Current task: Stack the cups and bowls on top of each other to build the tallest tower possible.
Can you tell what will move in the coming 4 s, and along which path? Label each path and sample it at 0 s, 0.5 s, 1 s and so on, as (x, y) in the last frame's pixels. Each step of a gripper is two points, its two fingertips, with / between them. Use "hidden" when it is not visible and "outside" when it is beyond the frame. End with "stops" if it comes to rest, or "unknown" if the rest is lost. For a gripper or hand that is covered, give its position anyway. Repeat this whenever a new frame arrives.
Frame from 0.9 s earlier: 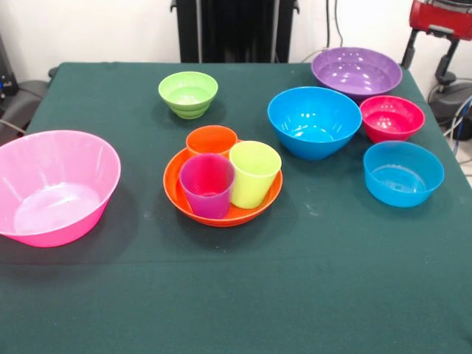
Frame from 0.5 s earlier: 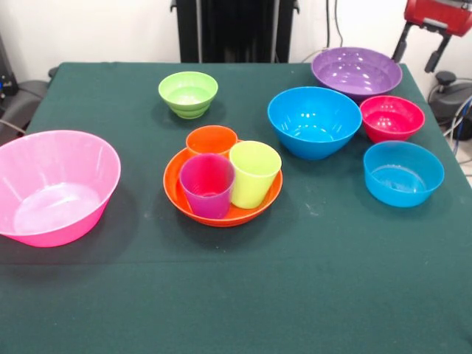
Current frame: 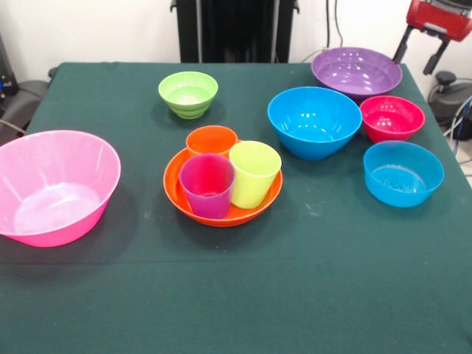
gripper: (427, 71)/(404, 63) (409, 91)/(388, 82) (388, 101)/(368, 92) (393, 94)/(374, 85) (398, 90)/(379, 81) (388, 89)/(387, 88) (388, 89)/(387, 88) (385, 91)/(384, 90) (382, 92)/(381, 91)

